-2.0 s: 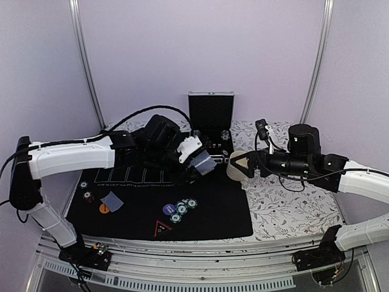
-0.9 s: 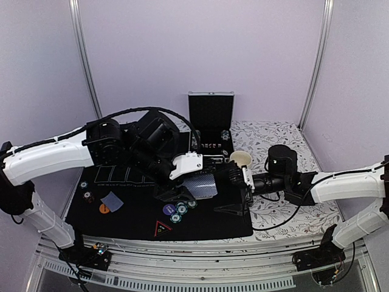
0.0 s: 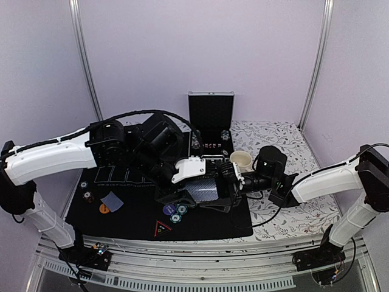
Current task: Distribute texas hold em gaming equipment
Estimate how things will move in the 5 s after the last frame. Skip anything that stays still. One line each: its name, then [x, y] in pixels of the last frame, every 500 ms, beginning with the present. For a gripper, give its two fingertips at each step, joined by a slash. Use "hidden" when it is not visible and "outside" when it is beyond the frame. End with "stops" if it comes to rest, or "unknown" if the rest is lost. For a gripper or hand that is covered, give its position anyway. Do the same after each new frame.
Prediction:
deck of blue-backed cards: [201, 189] [201, 188] [201, 187] [201, 186] [201, 187] [200, 188] [200, 188] [201, 184] [202, 178] stops
blue-backed playing card: [201, 189] [201, 188] [201, 187] [201, 186] [201, 186] [200, 187] [200, 187] [201, 184] [202, 178] stops
left gripper: [196, 203]/[195, 179] [197, 203]/[196, 177] [197, 202]/[196, 176] [197, 201]/[196, 176] [197, 201]/[196, 176] [196, 201]/[195, 177] [195, 201]/[195, 177] [189, 193]/[185, 167] [182, 182]/[174, 157] [189, 175]/[189, 172] [192, 176]/[192, 174]
right gripper: [201, 175]/[199, 206] [199, 174]/[197, 203] [199, 174]/[197, 202] [199, 174]/[197, 200] [204, 170]/[205, 197] [202, 173]/[211, 189] [195, 180]/[202, 185] [199, 178]/[200, 181] [205, 172]/[205, 175] [204, 169]/[204, 172] [203, 169]/[203, 175]

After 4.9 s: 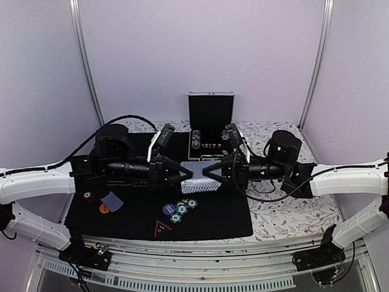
right gripper: [202, 170]/[202, 173] [207, 164]/[206, 184] [212, 157]/[211, 194] [210, 156]/[205, 196] [202, 159]/[199, 194] [200, 159]/[197, 193] [200, 160]/[197, 192] [200, 163]/[197, 190] stops

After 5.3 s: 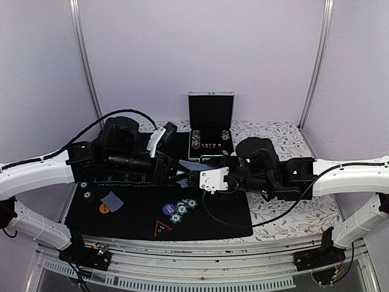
deck of blue-backed cards: [197, 175] [197, 175] [199, 174] [203, 172] [216, 163] [219, 160] [219, 163] [216, 168] [208, 173] [205, 174] [203, 175]
blue-backed playing card: [196, 175] [194, 174] [193, 174] [187, 169] [165, 157] [183, 206] [199, 217] [203, 216] stops
blue-backed playing card: hidden hidden hidden [203, 172] [216, 163] [219, 160] [219, 163] [216, 168] [208, 173] [205, 174] [203, 175]
left gripper: [190, 175]/[190, 170] [184, 172]/[184, 169] [181, 171]/[181, 168] [175, 167]/[175, 164] [154, 158]/[153, 155] [174, 204]/[174, 201] [191, 213]/[192, 208] [190, 195]/[193, 189] [182, 164]/[185, 158] [192, 171]/[194, 164] [196, 174]/[197, 167]
right gripper: [201, 162]/[197, 188] [201, 162]/[197, 188] [204, 162]/[200, 187] [209, 159]/[205, 185] [224, 153]/[218, 176] [228, 150]/[222, 173] [227, 153]/[221, 176] [223, 157]/[218, 180] [214, 162]/[210, 186] [211, 163]/[207, 187] [209, 163]/[205, 187]

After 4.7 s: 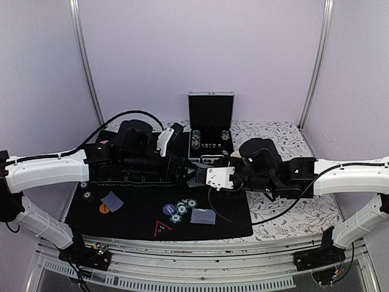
blue-backed playing card: [203, 175] [203, 175] [202, 175] [202, 174] [202, 174] [202, 174] [202, 174] [201, 174] [201, 174] [198, 174] [183, 165]
left gripper: [197, 175]/[199, 167] [195, 174]/[196, 167] [193, 172]/[193, 167] [193, 175]/[193, 172] [191, 176]/[191, 173] [190, 177]/[190, 174] [189, 176]/[189, 174] [189, 178]/[189, 175] [189, 179]/[189, 176] [185, 178]/[185, 176] [170, 170]/[170, 167]

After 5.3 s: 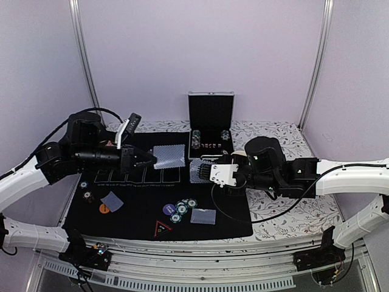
blue-backed playing card: [169, 156] [132, 183] [125, 191] [119, 199] [114, 205] [115, 203] [114, 203] [120, 204] [119, 205] [112, 211] [109, 214]
blue-backed playing card: [112, 201] [112, 201] [109, 201] [107, 200] [105, 200] stops
left gripper: [157, 162]/[157, 159] [124, 185]/[124, 183] [119, 192]/[120, 190] [114, 199]/[116, 196] [110, 204]/[113, 201] [107, 201]/[110, 198] [105, 200]/[109, 197] [114, 196]/[121, 194] [129, 200]/[135, 199] [118, 204]/[127, 207] [129, 196]/[137, 199]

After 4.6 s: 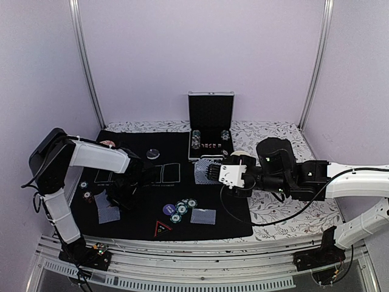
deck of blue-backed cards: [211, 172] [212, 174] [207, 178] [203, 177] [203, 177] [203, 177] [203, 177] [203, 177] [208, 172] [214, 166] [219, 161]
blue-backed playing card: [211, 172] [212, 174] [207, 178] [202, 177] [202, 177] [202, 177] [201, 176] [201, 176] [198, 187] [196, 198] [194, 209]
left gripper: [114, 206]/[125, 209] [135, 192]/[141, 194] [180, 181]/[181, 174] [197, 175]/[199, 169] [198, 177]/[199, 171] [193, 176]/[194, 172] [190, 175]/[190, 172] [188, 175]/[188, 172] [187, 184]/[187, 182] [186, 195]/[186, 192] [185, 205]/[185, 203]
right gripper: [218, 161]/[216, 185] [218, 162]/[216, 187] [212, 166]/[210, 191] [209, 165]/[206, 190] [209, 165]/[206, 190] [209, 165]/[206, 190] [209, 165]/[206, 190] [209, 165]/[206, 190] [215, 161]/[211, 185] [221, 156]/[216, 179] [227, 151]/[221, 174]

